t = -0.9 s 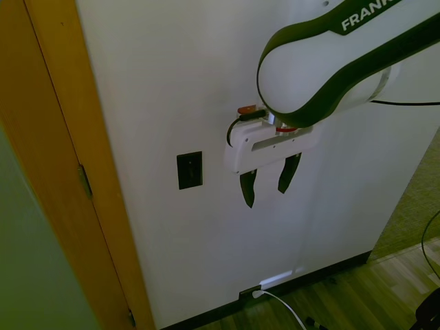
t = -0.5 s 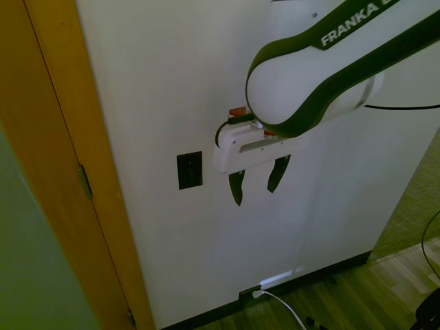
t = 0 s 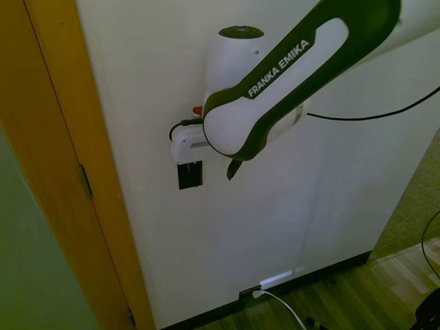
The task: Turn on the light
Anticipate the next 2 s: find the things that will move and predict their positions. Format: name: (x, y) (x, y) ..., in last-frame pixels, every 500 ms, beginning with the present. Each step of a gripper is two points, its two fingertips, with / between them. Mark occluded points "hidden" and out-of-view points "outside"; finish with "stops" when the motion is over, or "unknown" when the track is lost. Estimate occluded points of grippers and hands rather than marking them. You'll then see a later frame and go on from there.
white robot gripper with black fingers: (197, 187)/(230, 180) (196, 183)/(216, 179) (195, 178)/(203, 177) (192, 176)/(196, 175) (190, 173)/(193, 173)

